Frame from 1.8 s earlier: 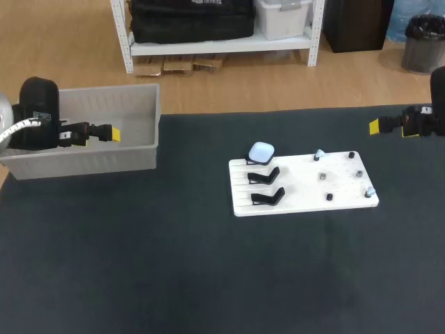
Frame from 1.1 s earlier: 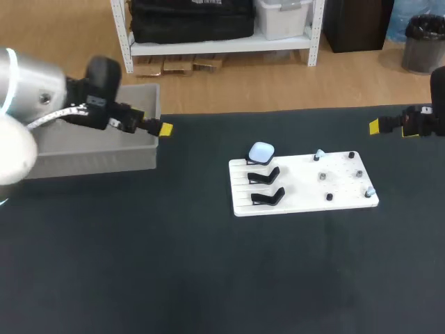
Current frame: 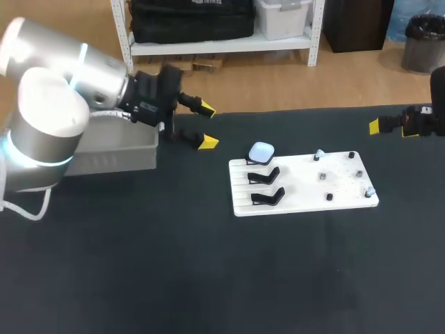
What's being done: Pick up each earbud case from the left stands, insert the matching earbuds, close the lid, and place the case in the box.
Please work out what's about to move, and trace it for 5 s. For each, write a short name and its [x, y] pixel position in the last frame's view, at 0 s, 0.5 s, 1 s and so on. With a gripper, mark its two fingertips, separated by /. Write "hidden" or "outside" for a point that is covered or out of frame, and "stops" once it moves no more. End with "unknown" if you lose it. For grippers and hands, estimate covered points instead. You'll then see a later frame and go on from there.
light blue earbud case: [261, 152] [261, 152] [261, 152] [261, 152] [261, 152] [261, 152] [261, 152] [262, 152] [262, 151] [260, 144] [259, 140]
robot's left gripper: [213, 115]/[215, 142] [224, 128]/[225, 154] [238, 134]/[239, 157] [249, 140]/[249, 158] [252, 142]/[253, 160] [255, 148]/[256, 161] [258, 149]/[258, 161] [260, 151]/[261, 161] [261, 152]/[262, 158] [260, 142]/[260, 149] [259, 135]/[259, 142]

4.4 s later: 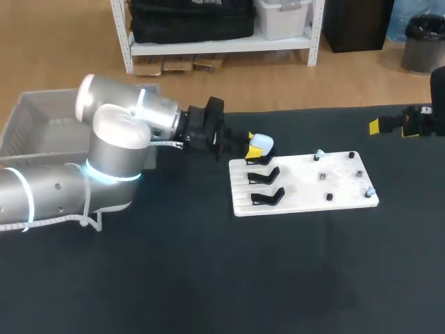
light blue earbud case: [261, 145] [259, 141] [257, 137] [262, 139] [270, 144] [276, 146] [280, 148] stops
robot's left gripper: [261, 145]/[261, 152] [261, 133]/[261, 140] [258, 136]/[258, 143] [261, 136]/[262, 143] [270, 145]/[271, 152] [278, 147]/[279, 155] [282, 148]/[283, 155] stops
robot's right gripper: [373, 132]/[403, 134] [373, 132]/[403, 134] [373, 132]/[403, 134] [373, 132]/[403, 134] [357, 140]/[386, 138] [324, 156]/[353, 151] [300, 160]/[329, 156] [290, 160]/[320, 156] [287, 158]/[318, 155] [284, 158]/[315, 155] [285, 154]/[316, 152]

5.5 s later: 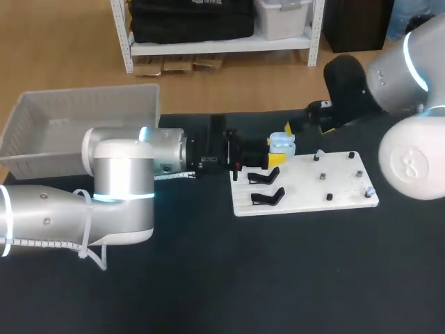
light blue earbud: [371, 191] [371, 191] [371, 191] [371, 191] [371, 191] [371, 191] hidden hidden hidden hidden [321, 141]
robot's right gripper: [290, 135]/[321, 131] [337, 162]/[373, 150] [356, 188]/[390, 174] [365, 198]/[383, 190] [365, 196]/[380, 190] [367, 198]/[380, 192] [368, 199]/[379, 195] [370, 197]/[376, 194] [372, 191]/[379, 188] [361, 164]/[369, 161] [312, 147]/[319, 143]

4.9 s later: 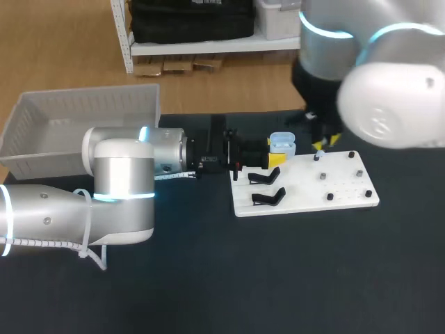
light blue earbud: [324, 141] [307, 140] [296, 137] [295, 134] [296, 133] [297, 135] [297, 137] [296, 139] [292, 140] stops
robot's right gripper: [320, 147]/[328, 144] [302, 147]/[309, 143] [296, 144]/[304, 142] [293, 140]/[301, 140] [294, 138]/[302, 138] [295, 140]/[303, 142] [295, 141]/[303, 143] [295, 144]/[302, 146] [290, 143]/[297, 146] stops

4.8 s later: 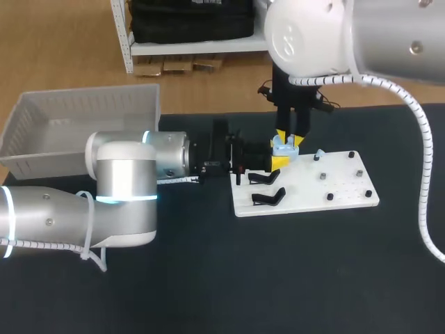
robot's right gripper: [290, 145]/[297, 148] [291, 147]/[298, 149] [285, 146]/[300, 151] [309, 119]/[328, 125] [326, 121]/[346, 127] [321, 135]/[347, 140] [317, 149]/[335, 153] [317, 152]/[331, 155] [318, 154]/[329, 157] stops

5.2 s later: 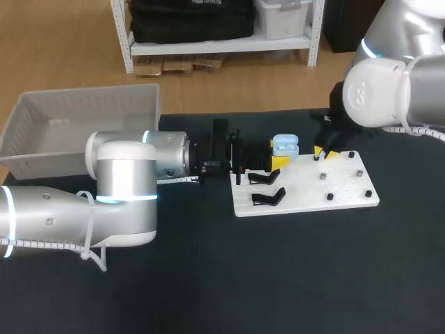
light blue earbud: [321, 154] [323, 145] [330, 118] [305, 121] [293, 134] [291, 135] [284, 137] [281, 139] stops
robot's right gripper: [319, 157]/[325, 159] [320, 148]/[327, 150] [327, 121]/[334, 123] [302, 125]/[309, 125] [290, 138]/[298, 138] [287, 138]/[295, 137] [281, 139]/[289, 138] [278, 143]/[285, 141] stops

